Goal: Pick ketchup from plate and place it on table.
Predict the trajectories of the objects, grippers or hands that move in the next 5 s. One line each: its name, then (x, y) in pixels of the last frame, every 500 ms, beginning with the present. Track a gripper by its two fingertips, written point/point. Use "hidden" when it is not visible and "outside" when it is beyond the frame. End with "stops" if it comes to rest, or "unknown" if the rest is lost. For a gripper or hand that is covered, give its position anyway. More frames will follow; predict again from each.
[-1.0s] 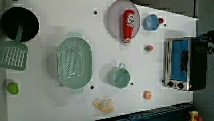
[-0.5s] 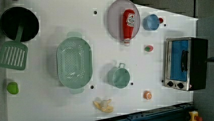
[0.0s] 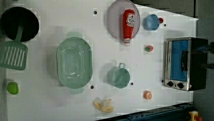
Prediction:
red plush ketchup bottle: (128, 26) (128, 26) (128, 26) (128, 26) (128, 26) (128, 25) (141, 23) (160, 20) (187, 29) (182, 51) (165, 59)
black robot gripper: (192, 51)/(201, 66) (159, 46)/(170, 55) (137, 40)/(148, 45) (129, 31)/(141, 35) (122, 28)/(133, 30) (120, 28)/(130, 29) (133, 25)/(142, 26) (150, 21)/(160, 22) (175, 29)/(185, 30) (171, 50)/(181, 51) (157, 60)/(166, 62)

